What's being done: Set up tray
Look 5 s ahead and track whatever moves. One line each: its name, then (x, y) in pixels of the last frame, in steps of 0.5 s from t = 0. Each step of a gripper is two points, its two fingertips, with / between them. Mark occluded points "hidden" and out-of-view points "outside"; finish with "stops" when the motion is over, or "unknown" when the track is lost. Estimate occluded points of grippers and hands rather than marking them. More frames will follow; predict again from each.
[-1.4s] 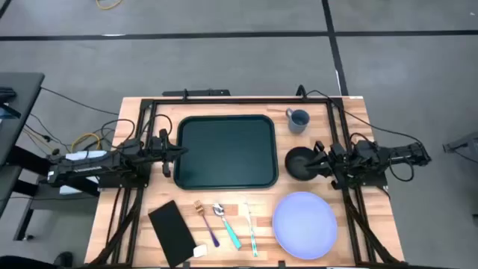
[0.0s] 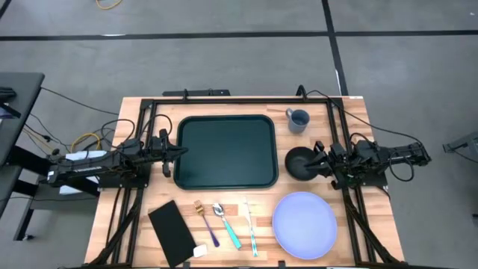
robot's right gripper: (305, 169)/(304, 166) (305, 169)/(304, 166) (305, 169)/(304, 166) (303, 154)/(302, 152) (307, 136)/(306, 136) (308, 122)/(307, 121) (293, 113)/(295, 111) (292, 121)/(295, 118) (289, 125)/(295, 119) (290, 127)/(294, 123) (292, 127)/(293, 126)

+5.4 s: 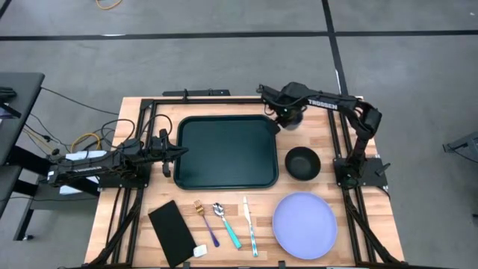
blue-grey mug: (291, 118) (266, 113) (262, 119) (260, 123) stops
robot's right gripper: (284, 125)/(284, 125) (258, 121)/(258, 121) (255, 129)/(255, 129) (255, 130)/(256, 129) (253, 131)/(256, 128) (249, 124)/(253, 118) (255, 138)/(259, 131) (280, 174)/(286, 168) (279, 221)/(285, 216) (279, 246)/(284, 240) (278, 246)/(282, 241)

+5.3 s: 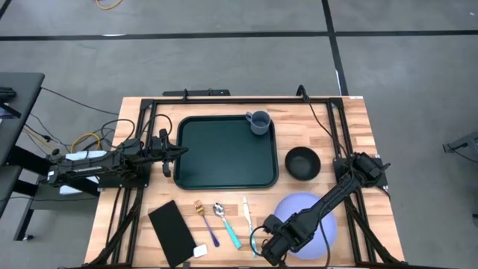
lavender plate: (305, 225) (305, 225) (304, 223) (296, 221) (285, 219) (277, 215) (266, 198) (248, 173) (239, 156) (244, 156) (247, 158)
robot's right gripper: (277, 246)/(281, 240) (278, 245)/(282, 239) (282, 243)/(285, 239) (275, 249)/(276, 249) (275, 249)/(275, 249) (283, 242)/(283, 242) (277, 229)/(277, 229) (249, 193)/(249, 193) (241, 186)/(241, 186) (239, 182)/(239, 182) (240, 187)/(241, 184)

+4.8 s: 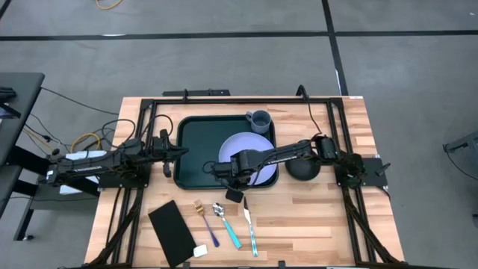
black bowl: (302, 164) (302, 164) (302, 164) (302, 164) (302, 164) (305, 164) (285, 149) (252, 150) (250, 153) (248, 155) (248, 157)
robot's right gripper: (240, 185)/(240, 184) (237, 185)/(240, 178) (266, 166)/(272, 161) (282, 171)/(288, 168) (288, 174)/(293, 171) (289, 174)/(290, 174) (273, 162)/(273, 162) (255, 167)/(255, 167) (250, 173)/(250, 173) (249, 174)/(249, 171) (237, 176)/(237, 169)

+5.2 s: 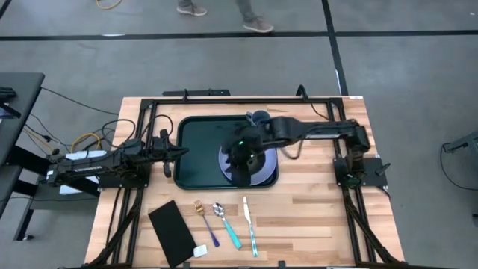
black napkin with white tag: (173, 233) (173, 233) (173, 233) (173, 233) (173, 233) (173, 233) (173, 233) (173, 233) (173, 233) (174, 229) (177, 210)
robot's left gripper: (189, 150)/(189, 150) (188, 144)/(188, 144) (186, 139)/(186, 139) (188, 161)/(188, 161) (190, 171)/(192, 173) (176, 187)/(179, 191) (165, 199)/(168, 204) (169, 207)/(171, 213) (170, 209)/(172, 214) (171, 210)/(171, 210) (167, 188)/(167, 188)
robot's right gripper: (227, 172)/(227, 164) (227, 155)/(228, 148) (269, 158)/(270, 154) (283, 165)/(285, 160) (293, 167)/(295, 161) (298, 167)/(299, 161) (297, 163)/(298, 157) stops

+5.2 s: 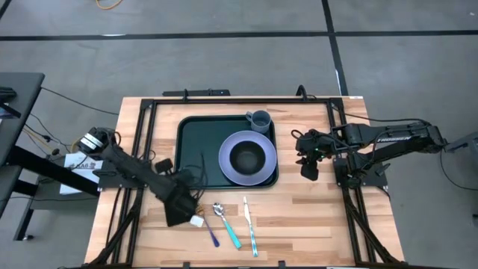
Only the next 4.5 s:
black napkin with white tag: (178, 203) (188, 179) (193, 166) (196, 158) (197, 153) stops
robot's left gripper: (175, 179)/(175, 179) (193, 158)/(193, 158) (200, 147)/(200, 147) (201, 144)/(201, 144) (204, 136)/(204, 136) (204, 134)/(204, 136) (203, 127)/(205, 132) (195, 147)/(199, 149) (192, 189)/(197, 190) (199, 212)/(204, 213)

